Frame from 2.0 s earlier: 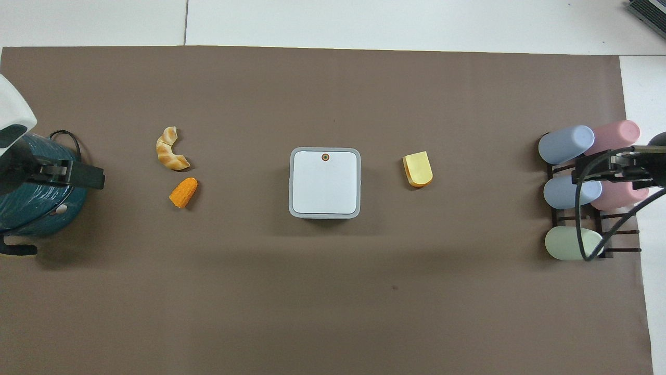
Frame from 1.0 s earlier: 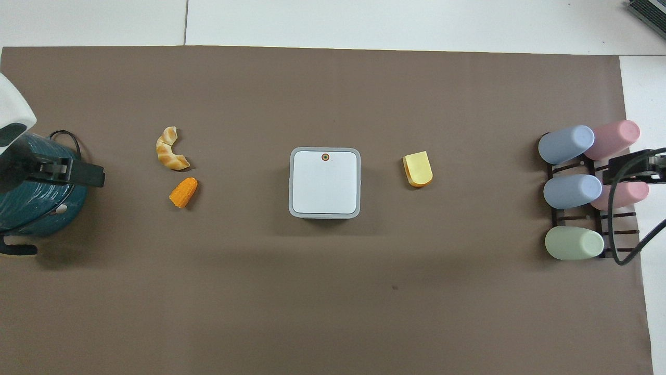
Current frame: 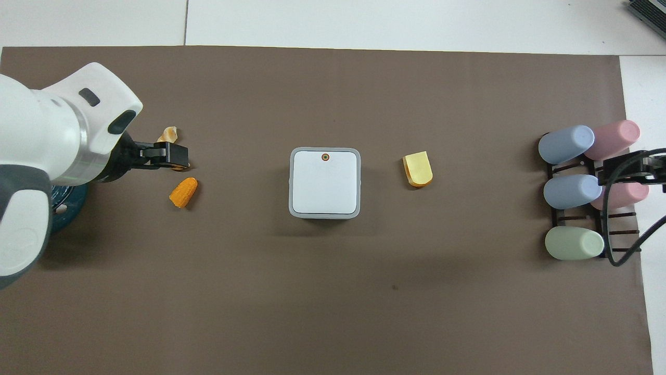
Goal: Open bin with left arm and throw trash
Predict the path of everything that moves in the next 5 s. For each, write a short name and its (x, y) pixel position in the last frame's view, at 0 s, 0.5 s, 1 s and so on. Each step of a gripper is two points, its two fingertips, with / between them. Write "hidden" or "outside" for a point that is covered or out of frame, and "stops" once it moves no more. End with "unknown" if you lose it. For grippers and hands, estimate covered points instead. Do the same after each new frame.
white bin lid: (325, 182) (325, 182) (325, 182) (325, 182) (325, 182) (325, 182) (325, 182) (325, 182) (325, 182) (325, 194) (325, 203)
robot's left gripper: (179, 161)/(127, 163) (252, 148)/(239, 150) (276, 139)/(276, 139) (305, 149)/(305, 149) (312, 152)/(312, 152) (318, 151)/(318, 151) (324, 151)/(324, 152) (324, 151)/(324, 151) (322, 151)/(322, 151) (285, 142)/(285, 142) (191, 137)/(190, 137)
robot's right gripper: (664, 185)/(603, 178) (663, 185)/(603, 179) (662, 186)/(601, 179) (659, 186)/(599, 180) (659, 188)/(599, 183) (659, 189)/(598, 183) (658, 189)/(598, 183) (658, 189)/(598, 183) (658, 189)/(598, 183) (656, 186)/(597, 181) (583, 158)/(529, 160)

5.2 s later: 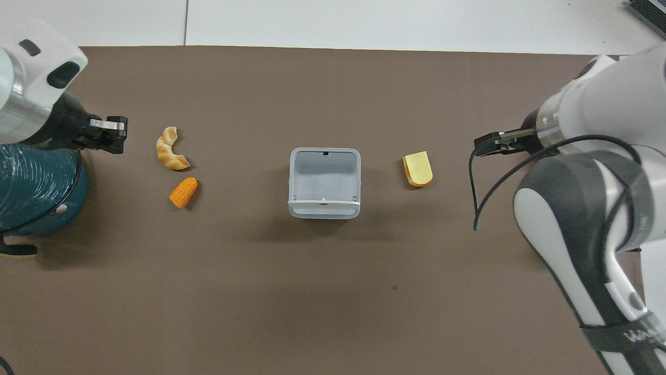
yellow bread chunk: (417, 169) (417, 169) (417, 169) (417, 170) (419, 165) (414, 154) (358, 159) (328, 168) (325, 178) (329, 189) (324, 194)
orange food piece: (184, 193) (184, 193) (184, 193) (184, 193) (184, 193) (184, 193) (184, 193) (184, 193) (184, 193) (184, 191) (179, 180)
robot's left gripper: (122, 146)/(121, 146) (74, 151)/(73, 151) (88, 159)/(68, 158) (103, 157)/(46, 155) (108, 151)/(53, 149) (136, 155)/(88, 153) (165, 170)/(125, 162) (183, 187)/(149, 176) (196, 193)/(168, 182) (195, 188)/(182, 183) (190, 177)/(176, 172)
robot's right gripper: (534, 144)/(485, 150) (456, 139)/(418, 149) (443, 155)/(410, 169) (429, 166)/(411, 173) (423, 165)/(420, 166) (421, 154)/(418, 155) (361, 156)/(359, 156) (329, 170)/(327, 169) (328, 178)/(321, 175) (343, 182)/(311, 169) (342, 182)/(306, 169)

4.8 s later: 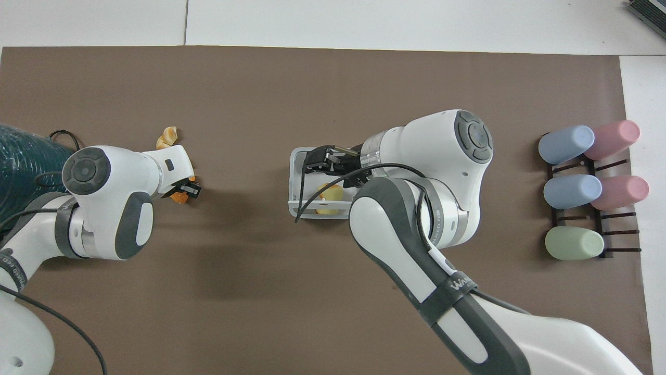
orange food piece: (183, 190) (180, 168) (236, 163) (308, 175) (320, 175) (335, 174) (329, 178) stops
robot's left gripper: (193, 183)/(180, 178) (187, 164)/(173, 158) (249, 157)/(233, 156) (314, 163)/(298, 166) (327, 160)/(311, 163) (335, 165)/(311, 170) (328, 152)/(291, 160) (220, 119)/(184, 126) (183, 136)/(150, 141) (186, 150)/(156, 155) (175, 152)/(165, 154)
robot's right gripper: (344, 182)/(309, 169) (352, 166)/(315, 154) (433, 119)/(390, 116) (528, 122)/(480, 117) (607, 142)/(554, 134) outside/(607, 172) outside/(607, 180) (652, 190)/(595, 180) stops

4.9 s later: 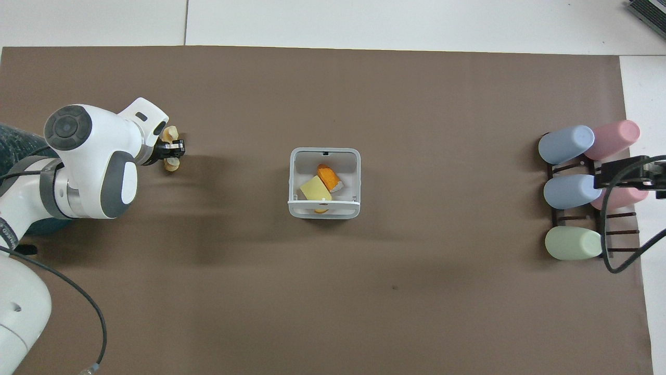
curved pastry piece: (170, 149) (171, 141) (200, 128) (271, 146) (308, 165) (320, 177) stops
robot's left gripper: (177, 152)/(164, 154) (173, 146)/(169, 147) (194, 131)/(190, 132) (276, 153)/(272, 154) (308, 169)/(304, 171) (319, 175)/(307, 180) (321, 170)/(299, 179) (246, 142)/(223, 150) (147, 136)/(120, 139) (103, 157)/(71, 158) (106, 178)/(59, 177)

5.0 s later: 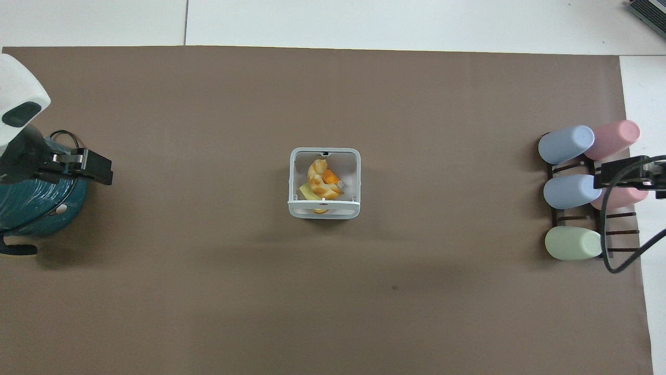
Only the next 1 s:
robot's left gripper: (106, 177)/(58, 177) (110, 170)/(51, 167) (109, 164)/(51, 162)

